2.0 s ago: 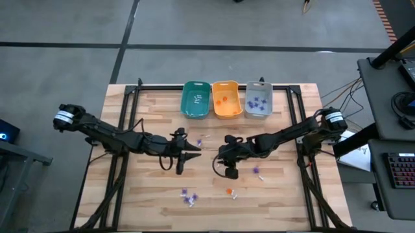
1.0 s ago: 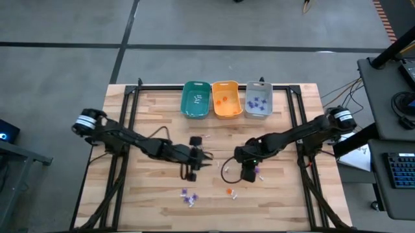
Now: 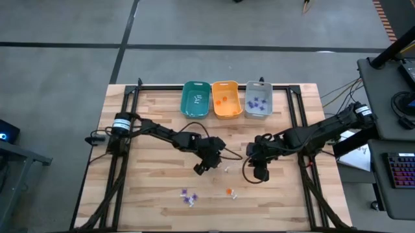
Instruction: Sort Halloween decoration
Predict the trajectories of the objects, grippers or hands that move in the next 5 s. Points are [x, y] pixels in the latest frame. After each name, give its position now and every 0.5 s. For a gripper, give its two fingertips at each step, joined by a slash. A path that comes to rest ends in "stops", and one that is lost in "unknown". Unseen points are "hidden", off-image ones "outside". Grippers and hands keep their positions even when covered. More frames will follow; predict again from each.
robot's left gripper: [221, 162]/[217, 167] [221, 162]/[218, 164] [217, 161]/[217, 161] [210, 133]/[210, 133] [196, 96]/[196, 96] [199, 93]/[199, 93] [198, 95]/[198, 96] [193, 100]/[193, 101] [197, 116]/[198, 117] [196, 130]/[196, 132] [197, 133]/[197, 135]
robot's right gripper: [249, 166]/[249, 163] [249, 166]/[249, 163] [249, 166]/[249, 163] [247, 165]/[248, 162] [247, 163]/[247, 160] [246, 162]/[247, 159] [247, 162]/[247, 159] [244, 155]/[245, 152] [249, 168]/[250, 166] [261, 172]/[262, 170] [257, 173]/[259, 169]

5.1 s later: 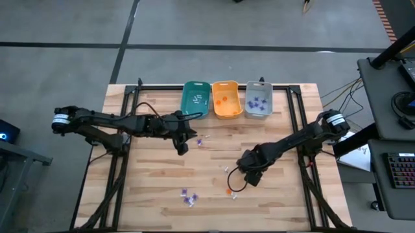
robot's left gripper: [196, 133]/[197, 135] [197, 133]/[197, 135] [197, 132]/[198, 133] [200, 134]/[201, 136] [200, 137]/[200, 138] [200, 137]/[201, 138] [200, 137]/[201, 138] [199, 137]/[200, 139] [195, 142]/[195, 143] [191, 167]/[190, 168] [184, 181]/[184, 183]
robot's right gripper: [256, 173]/[259, 168] [256, 171]/[259, 167] [257, 169]/[257, 169] [246, 146]/[246, 146] [250, 98]/[250, 98] [260, 98]/[260, 98] [258, 98]/[259, 97] [258, 96]/[259, 95] [251, 98]/[252, 98] [241, 124]/[242, 123] [238, 128]/[238, 127]

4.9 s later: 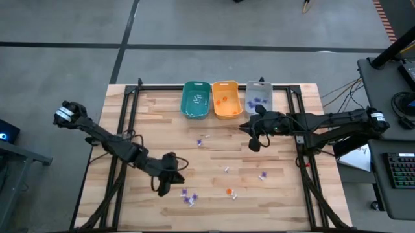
purple toy spider: [184, 192] [184, 192] [184, 192] [184, 190] [184, 189] [185, 181] [193, 162] [198, 147] stops
robot's left gripper: [184, 180]/[184, 182] [184, 182]/[184, 186] [183, 186]/[184, 192] [183, 186]/[183, 190] [183, 186]/[183, 186] [185, 181]/[185, 181] [192, 160]/[192, 160] [198, 146]/[198, 146] stops
robot's right gripper: [239, 129]/[239, 127] [238, 128]/[238, 127] [238, 128]/[238, 127] [238, 128]/[238, 127] [238, 128]/[238, 127] [238, 128]/[238, 127] [220, 137]/[220, 136] [210, 144]/[210, 143] [204, 150]/[204, 143] [202, 148]/[202, 144] [201, 147]/[201, 146]

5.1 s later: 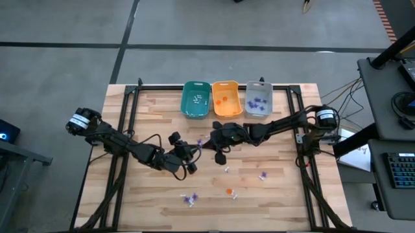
purple toy spider: [200, 146] hidden hidden hidden hidden hidden hidden [257, 94] stops
robot's left gripper: [200, 146]/[200, 146] [198, 143]/[202, 150] [198, 143]/[202, 150] [198, 143]/[202, 149] [199, 142]/[202, 149] [199, 142]/[202, 149] [199, 142]/[203, 149] [200, 141]/[203, 147] [205, 135]/[207, 141] stops
robot's right gripper: [202, 146]/[202, 146] [218, 128]/[218, 128] [242, 101]/[242, 101] [261, 92]/[261, 92] [259, 94]/[261, 91] [257, 94]/[259, 92] [245, 104]/[246, 102] [237, 130]/[237, 127] [235, 133]/[235, 131] stops

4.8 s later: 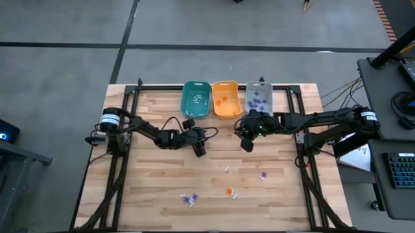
robot's left gripper: [206, 132]/[208, 138] [207, 134]/[209, 139] [208, 137]/[208, 137] [211, 134]/[211, 134] [194, 113]/[194, 113] [190, 97]/[190, 97] [190, 94]/[190, 94] [193, 94]/[193, 94] [194, 89]/[195, 91] [193, 89]/[194, 92] [181, 114]/[183, 117]

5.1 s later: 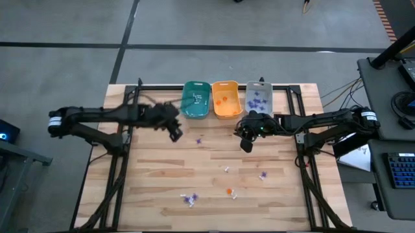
robot's left gripper: [179, 121]/[181, 124] [172, 140]/[175, 142] [177, 138]/[181, 140] [171, 138]/[175, 141] [174, 141]/[174, 141] [188, 143]/[188, 143] [199, 134]/[199, 134] [194, 98]/[194, 98] [191, 96]/[191, 96] [195, 96]/[195, 97] [194, 96]/[195, 99]

